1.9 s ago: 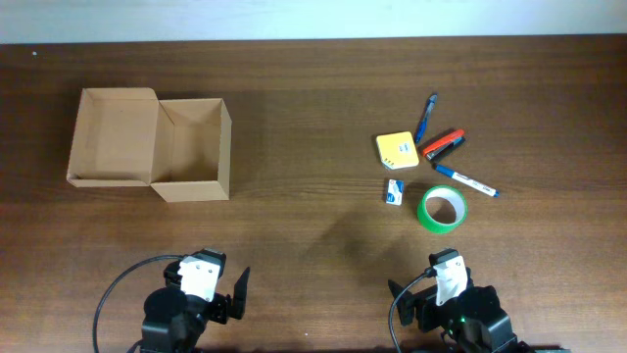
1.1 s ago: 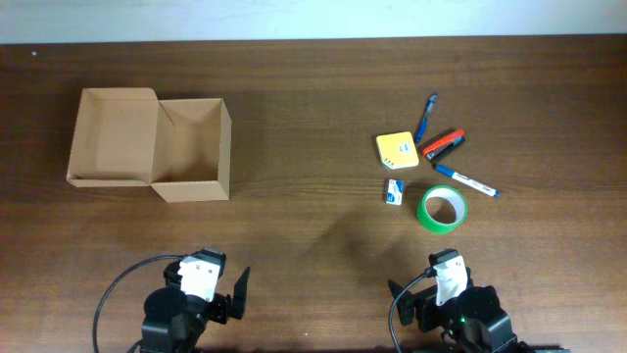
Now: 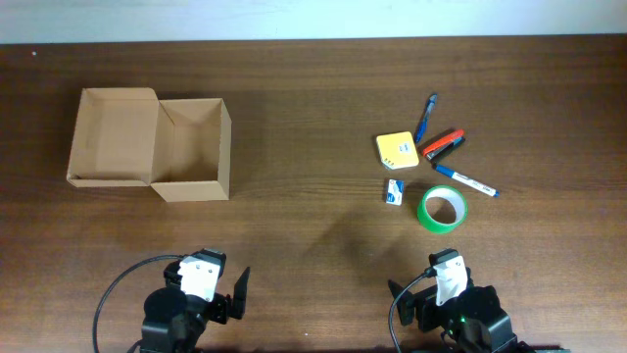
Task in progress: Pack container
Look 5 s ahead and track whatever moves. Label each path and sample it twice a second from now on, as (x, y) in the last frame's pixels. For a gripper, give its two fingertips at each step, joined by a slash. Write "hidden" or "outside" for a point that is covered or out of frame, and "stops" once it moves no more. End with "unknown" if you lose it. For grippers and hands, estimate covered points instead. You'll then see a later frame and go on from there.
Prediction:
robot's left gripper: (201, 257)/(248, 271) (201, 257)/(248, 271) (201, 256)/(248, 270) (192, 226)/(244, 240) (187, 214)/(240, 227) (197, 182)/(248, 192) (190, 127)/(242, 130) (196, 125)/(245, 127) (205, 142)/(251, 144) (217, 147)/(243, 148) (222, 147)/(237, 148)

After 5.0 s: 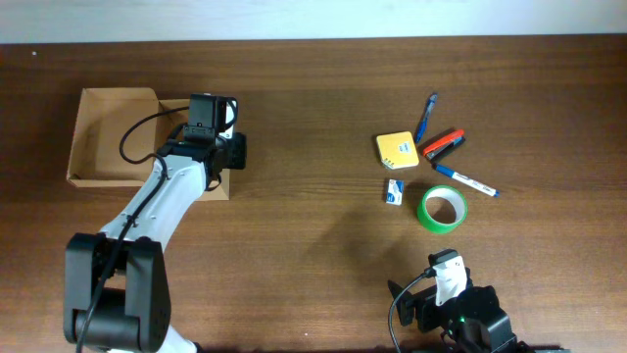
open cardboard box: (151, 143) (152, 142) (158, 137) (175, 136) (240, 115) (301, 102) (304, 114) (307, 126) (311, 128) (312, 138) (311, 146)
robot's left gripper: (222, 147)/(237, 148) (226, 147)/(234, 147) (230, 147)/(230, 147) (247, 148)/(247, 148) (305, 152)/(305, 152) (330, 179)/(330, 179) (324, 202)/(324, 202) (319, 196)/(319, 196) (315, 201)/(315, 201) (313, 205)/(313, 205) (312, 182)/(313, 229)

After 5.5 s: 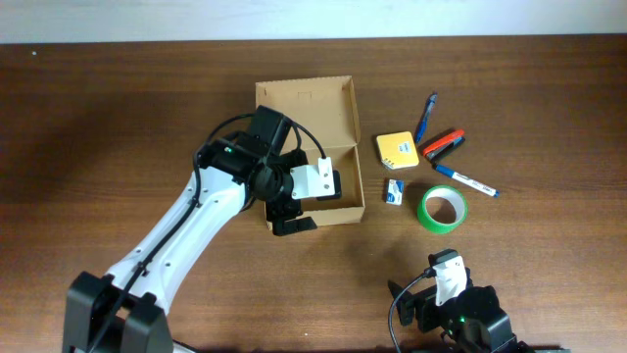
robot's left gripper: (311, 180)/(315, 228) (275, 163)/(310, 202) (223, 178)/(274, 181) (232, 195)/(279, 195) (225, 194)/(272, 195) (224, 197)/(271, 199) (220, 196)/(267, 198) (218, 196)/(265, 198) (216, 191)/(264, 193) (211, 177)/(264, 185) (195, 210)/(250, 234)

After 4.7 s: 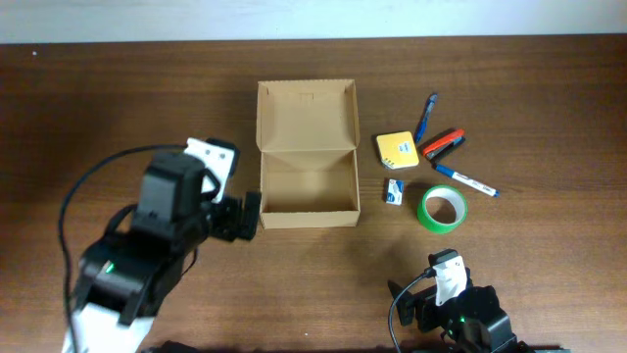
robot's left gripper: (203, 183)/(259, 199) (192, 224)/(246, 252) (194, 215)/(248, 244) stops
robot's right gripper: (391, 283)/(431, 265) (391, 283)/(431, 265) (391, 283)/(431, 265) (391, 283)/(431, 265) (391, 283)/(431, 265) (380, 263)/(418, 239) (375, 270)/(410, 251) (381, 247)/(423, 241) (403, 219)/(451, 221) (438, 211)/(479, 224) (434, 200)/(473, 213)

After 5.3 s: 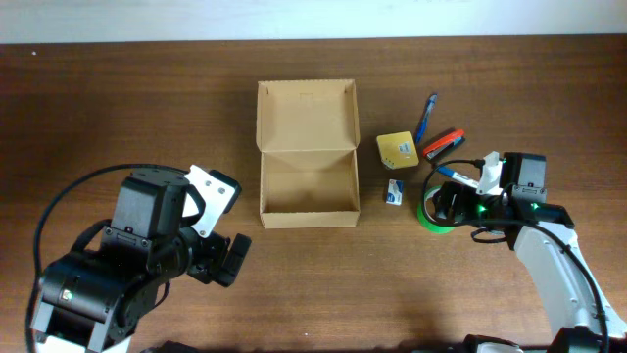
green tape roll: (442, 209) (442, 209) (442, 209) (445, 207) (450, 180) (403, 159) (343, 166) (309, 180) (294, 186) stops
robot's right gripper: (437, 198)/(477, 210) (444, 203)/(479, 213) (452, 210)/(472, 216) (463, 215)/(464, 215) (472, 184)/(473, 184) (419, 145)/(419, 145) (351, 153)/(351, 153) (324, 173)/(324, 173) (310, 178)/(310, 178) stops

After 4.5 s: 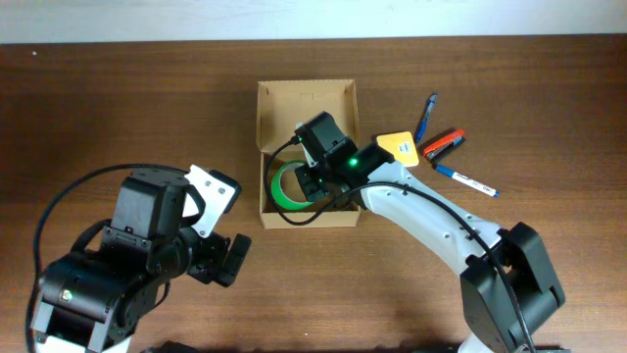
green tape roll: (296, 185) (295, 184) (289, 189) (290, 190) (293, 190) (296, 189) (295, 190) (292, 190) (288, 191) stops
robot's right gripper: (312, 176)/(312, 176) (311, 175)/(311, 175) (304, 181)/(304, 181) (307, 184)/(307, 184) (301, 190)/(316, 183) (310, 185)/(315, 182) (323, 187)/(323, 187) (321, 190)/(321, 190) (313, 196)/(313, 196) (307, 200)/(307, 200) (306, 198)/(306, 198)

